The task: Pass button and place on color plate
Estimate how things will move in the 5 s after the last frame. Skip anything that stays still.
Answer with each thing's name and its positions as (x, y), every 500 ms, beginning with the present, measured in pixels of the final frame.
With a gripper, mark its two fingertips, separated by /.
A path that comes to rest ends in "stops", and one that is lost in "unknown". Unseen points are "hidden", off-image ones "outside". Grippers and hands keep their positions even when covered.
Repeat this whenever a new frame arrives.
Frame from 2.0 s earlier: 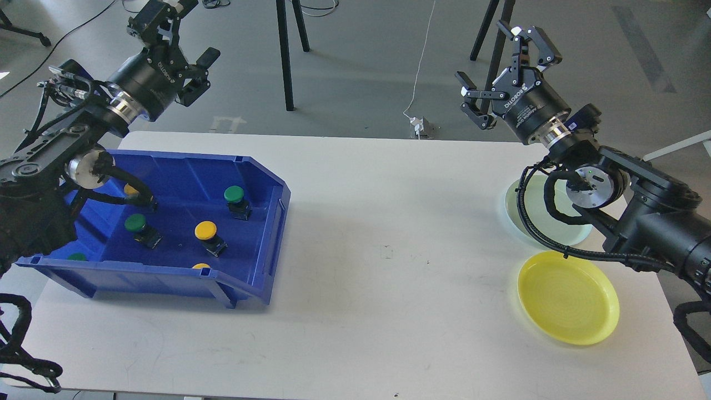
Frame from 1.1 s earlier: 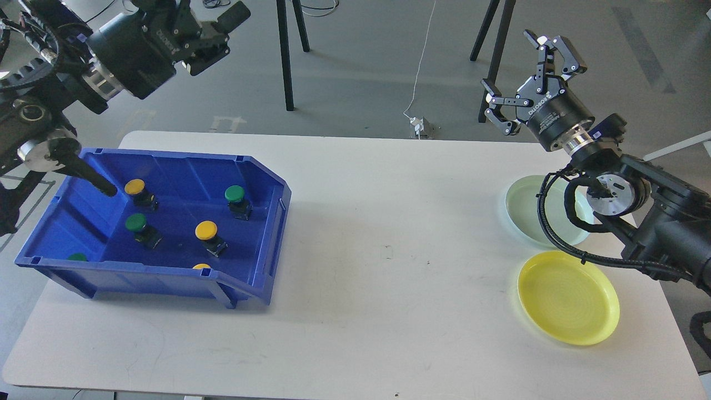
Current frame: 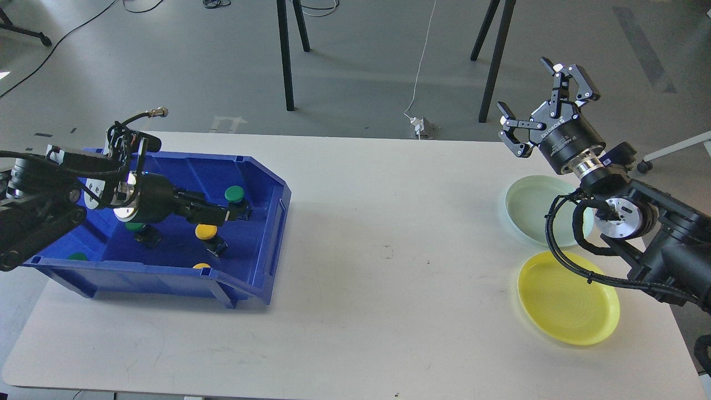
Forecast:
yellow push button: (210, 238) (210, 238) (210, 238) (211, 238) (219, 233) (220, 233) (221, 233) (227, 231) (227, 231) (226, 230) (219, 220)
robot's left gripper: (229, 214)/(197, 202) (228, 224)/(195, 213) (226, 236)/(194, 227) (217, 247)/(197, 241) (212, 245)/(203, 242) (221, 243)/(194, 236) (232, 241)/(204, 232) (241, 235)/(213, 226) (241, 229)/(215, 221) (233, 227)/(225, 224) (220, 214)/(218, 213)
robot's right gripper: (542, 61)/(502, 101) (541, 62)/(501, 102) (541, 68)/(501, 108) (541, 75)/(501, 114) (540, 78)/(501, 117) (541, 81)/(502, 119) (542, 83)/(503, 121) (541, 88)/(502, 125) (544, 89)/(504, 126) stops

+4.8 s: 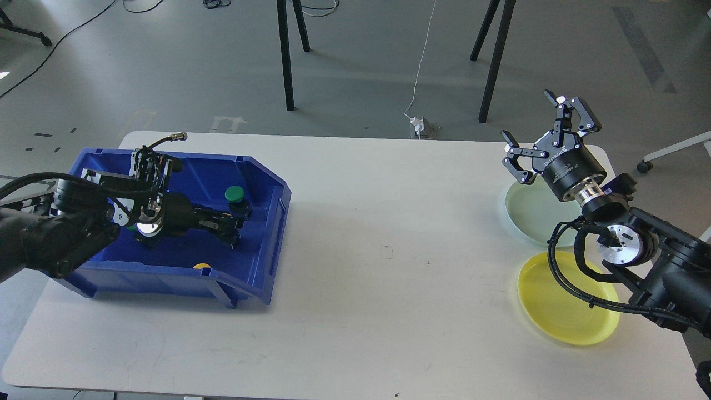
yellow push button: (226, 229) (206, 200) (224, 98) (301, 99) (329, 107) (329, 106) (326, 106) (321, 107) (329, 103) (472, 158) (574, 260)
robot's left gripper: (229, 220)/(227, 220) (200, 192)/(198, 192) (206, 77)/(205, 79) (317, 92)/(318, 95) (315, 92)/(315, 96) (316, 93)/(316, 96) (315, 92)/(315, 96) (308, 94)/(308, 98) (287, 70)/(298, 111) (283, 66)/(296, 109) (284, 66)/(297, 109)
robot's right gripper: (545, 93)/(506, 129) (551, 89)/(510, 125) (542, 82)/(499, 120) (492, 99)/(457, 146) (399, 103)/(370, 149) (353, 86)/(330, 135) (338, 88)/(322, 124) (327, 103)/(326, 105) (337, 98)/(337, 98) (509, 168)/(509, 168) (605, 276)/(596, 283)

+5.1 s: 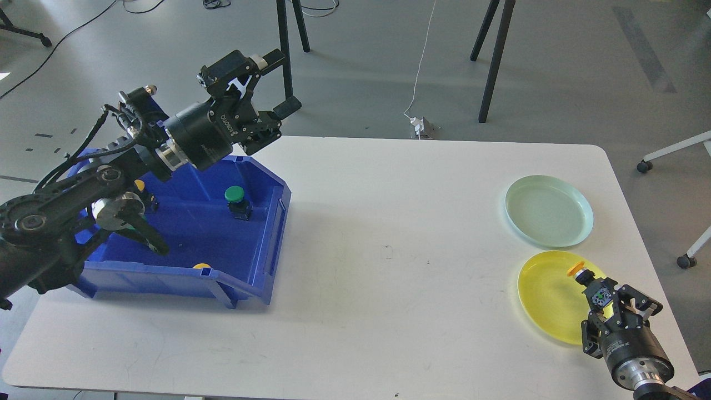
green push button: (143, 231) (143, 231) (143, 231) (143, 231) (144, 230) (144, 230) (146, 229) (139, 206) (201, 136) (300, 115) (315, 112)
robot's left gripper: (284, 66)/(297, 109) (231, 89)/(220, 112) (153, 174)/(117, 154) (154, 217)/(120, 201) (150, 230)/(114, 219) (149, 232)/(120, 224) (137, 230)/(133, 229) (123, 205)/(119, 204) (195, 129)/(194, 131) (305, 120)/(305, 123) (306, 121)/(306, 124)
robot's right gripper: (605, 281)/(593, 292) (614, 270)/(577, 300) (614, 181)/(559, 209) (569, 69)/(517, 115) (571, 73)/(519, 119) (567, 80)/(517, 125) (568, 87)/(519, 132) (568, 88)/(519, 132) (549, 101)/(512, 145) (429, 98)/(406, 144) (345, 95)/(330, 141)

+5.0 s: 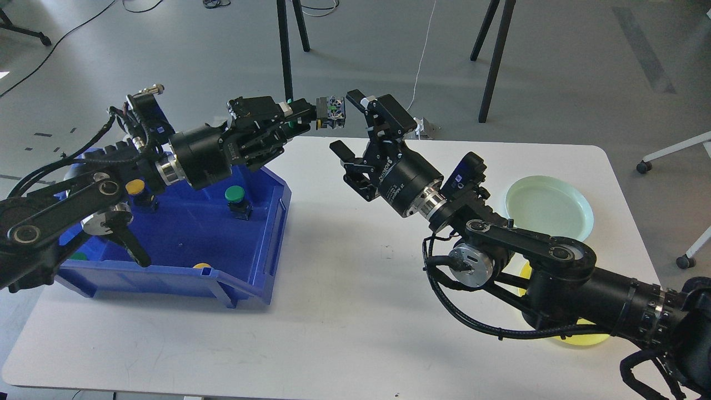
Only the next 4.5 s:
green push button: (315, 112) (315, 112) (315, 112) (317, 113) (345, 112) (456, 113) (571, 174) (617, 205) (584, 195) (541, 202)
robot's left gripper: (306, 121)/(306, 124) (306, 121)/(306, 124) (306, 121)/(306, 125) (303, 111)/(303, 135) (294, 98)/(297, 132) (293, 98)/(296, 133) (293, 98)/(296, 132) (294, 99)/(298, 134) (294, 99)/(298, 134) (287, 93)/(293, 130)
robot's right gripper: (345, 95)/(329, 141) (331, 85)/(319, 123) (319, 85)/(313, 109) (312, 100)/(312, 100) (323, 99)/(323, 99) (494, 85)/(494, 85) (651, 146)/(651, 146) (621, 192)/(622, 192) (583, 173)/(598, 186) (566, 160)/(590, 181)

